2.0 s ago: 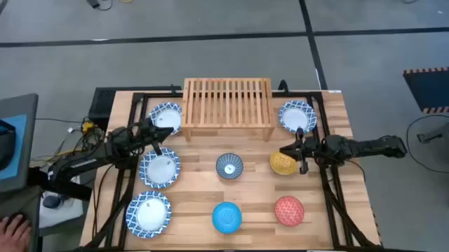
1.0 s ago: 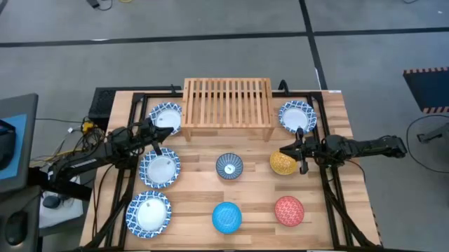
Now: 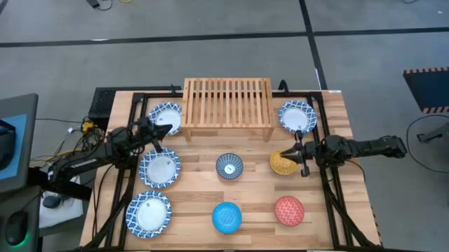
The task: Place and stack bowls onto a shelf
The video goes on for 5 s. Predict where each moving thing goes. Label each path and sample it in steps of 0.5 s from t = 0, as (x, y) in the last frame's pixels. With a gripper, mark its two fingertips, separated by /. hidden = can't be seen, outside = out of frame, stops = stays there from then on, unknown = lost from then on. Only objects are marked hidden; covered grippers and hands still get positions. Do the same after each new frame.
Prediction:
yellow patterned bowl: (283, 162) (283, 162) (283, 162) (283, 162) (283, 162) (283, 162) (283, 162) (282, 161) (267, 143) (250, 116) (253, 100)
robot's left gripper: (173, 126)/(173, 126) (171, 123)/(171, 123) (172, 123)/(172, 123) (186, 118)/(187, 121) (195, 117)/(198, 124) (201, 122)/(205, 128) (201, 122)/(204, 128) (201, 123)/(205, 129) (202, 124)/(205, 129) (203, 133)/(206, 139) (202, 134)/(205, 140)
robot's right gripper: (280, 156)/(279, 153) (279, 153)/(279, 151) (293, 116)/(293, 115) (288, 113)/(288, 112) (285, 126)/(287, 125) (290, 151)/(298, 146) (287, 159)/(293, 156) (287, 159)/(288, 158) (270, 135)/(270, 135) (252, 105)/(252, 104) (257, 92)/(258, 91)

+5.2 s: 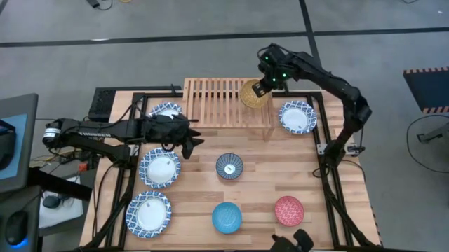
dark blue striped bowl: (229, 166) (229, 166) (229, 166) (229, 166) (229, 166) (229, 166) (230, 166) (229, 170) (231, 169) (236, 136) (242, 89)
robot's left gripper: (202, 134)/(205, 140) (202, 133)/(205, 139) (201, 133)/(205, 139) (201, 133)/(205, 139) (202, 134)/(205, 139) (212, 153)/(216, 158) (219, 161)/(223, 166) (220, 162)/(222, 164) (226, 162)/(226, 162) (238, 119)/(238, 119) (235, 74)/(235, 74)
robot's right gripper: (261, 90)/(261, 89) (260, 96)/(261, 96) (259, 98)/(262, 97) (255, 94)/(260, 92) (254, 80)/(260, 77) (276, 77)/(283, 73) (290, 81)/(297, 77) (291, 83)/(298, 78) (297, 83)/(304, 79) (312, 82)/(319, 79) (315, 81)/(321, 78)

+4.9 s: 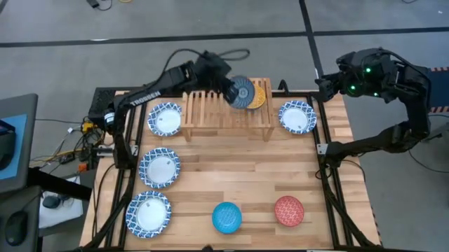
dark blue striped bowl: (240, 92) (248, 76) (249, 90) (249, 95) (248, 90) (246, 94) stops
robot's left gripper: (234, 81)/(234, 81) (244, 68)/(244, 68) (244, 79)/(244, 79) (245, 85)/(245, 85) (244, 80)/(245, 80) (241, 82)/(243, 84) (240, 81)/(243, 84) (240, 72)/(242, 75) (235, 80)/(237, 84) (243, 88)/(245, 92) (236, 83)/(239, 88)
robot's right gripper: (315, 81)/(321, 78) (311, 81)/(318, 78) (311, 80)/(318, 78) (311, 80)/(317, 78) (311, 80)/(317, 78) (311, 80)/(317, 78) (311, 80)/(317, 78) (297, 92)/(303, 89) (274, 112)/(279, 109) (268, 128)/(272, 124) (266, 127)/(269, 122)

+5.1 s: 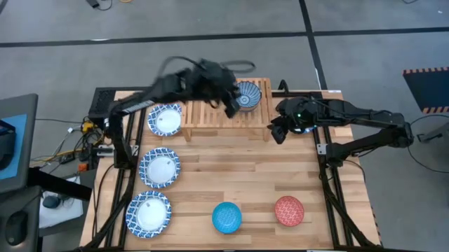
red patterned bowl: (289, 211) (289, 211) (289, 211) (289, 211) (289, 211) (289, 211) (289, 210) (289, 208) (284, 195) (268, 154) (248, 98)
robot's left gripper: (241, 91)/(244, 95) (223, 93)/(226, 97) (214, 122)/(215, 126) (199, 143)/(199, 148) (210, 173)/(209, 177) (211, 172)/(210, 179) (211, 168)/(211, 175) (212, 163)/(212, 170) (212, 162)/(213, 169) (213, 158)/(214, 165) (213, 158)/(214, 164)
robot's right gripper: (267, 127)/(270, 122) (278, 128)/(281, 124) (276, 141)/(280, 138) (267, 163)/(271, 160) (280, 191)/(285, 189) (293, 201)/(298, 197) (291, 200)/(296, 196) (292, 200)/(295, 196) (289, 192)/(290, 192) (271, 147)/(272, 146) (252, 89)/(253, 89)

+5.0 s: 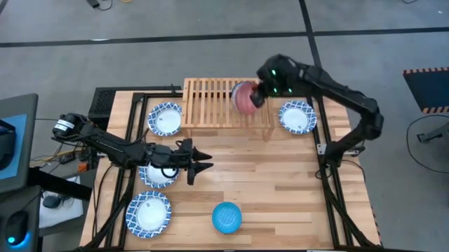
robot's left gripper: (213, 158)/(214, 164) (212, 160)/(213, 166) (212, 159)/(213, 165) (211, 159)/(213, 165) (211, 159)/(212, 165) (211, 157)/(212, 163) (211, 156)/(212, 162) (214, 132)/(217, 138) (213, 104)/(218, 109) stops
robot's right gripper: (252, 89)/(253, 89) (255, 87)/(256, 86) (250, 78)/(257, 74) (245, 86)/(250, 82) (253, 79)/(258, 75) (258, 88)/(264, 84) (256, 85)/(261, 81) (259, 86)/(264, 83) (252, 94)/(257, 90) (251, 87)/(256, 82) (239, 98)/(243, 93)

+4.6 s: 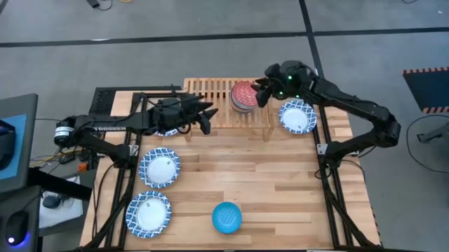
robot's left gripper: (214, 103)/(218, 108) (214, 105)/(218, 110) (216, 110)/(220, 115) (216, 114)/(220, 119) (215, 107)/(220, 111) (227, 87)/(232, 91) (230, 87)/(235, 91) (228, 90)/(233, 93) (234, 82)/(239, 86) (229, 78)/(234, 82) (227, 80)/(232, 85)
robot's right gripper: (250, 87)/(254, 82) (235, 100)/(239, 94) (229, 105)/(232, 99) (235, 110)/(238, 104) (245, 99)/(248, 92) (259, 90)/(264, 85) (263, 85)/(268, 81) (262, 86)/(267, 82) (260, 88)/(265, 84) (255, 98)/(259, 93) (252, 100)/(256, 95)

